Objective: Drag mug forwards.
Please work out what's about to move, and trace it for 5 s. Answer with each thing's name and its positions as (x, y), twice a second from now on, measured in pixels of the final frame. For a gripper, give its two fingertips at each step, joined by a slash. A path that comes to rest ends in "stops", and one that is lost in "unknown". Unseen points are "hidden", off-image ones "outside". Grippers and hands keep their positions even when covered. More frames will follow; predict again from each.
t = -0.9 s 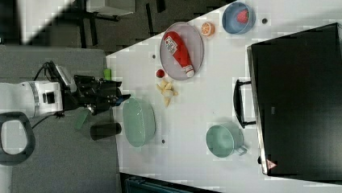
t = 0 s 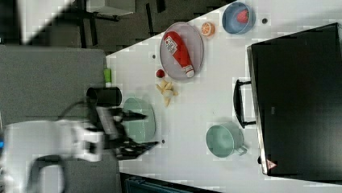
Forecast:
green mug: (225, 140) (225, 140) (225, 139) (226, 139) (226, 136) (223, 121) (220, 106) (219, 87) (218, 72) (216, 63) (214, 54)
robot gripper: (148, 116)/(159, 142) (191, 119)/(196, 144) (214, 120)/(216, 140) (222, 120)/(221, 133) (228, 118)/(226, 124) (226, 103)/(224, 109) (224, 89)/(222, 94) (221, 69)/(220, 74) (217, 53)/(218, 58) (213, 42)/(214, 49) (207, 33)/(210, 42)

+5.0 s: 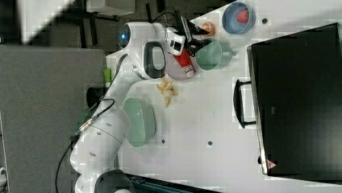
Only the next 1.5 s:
robot gripper: (209, 33)/(212, 41) (182, 39)/(188, 53) (155, 45)/(164, 65) (131, 51)/(143, 76)

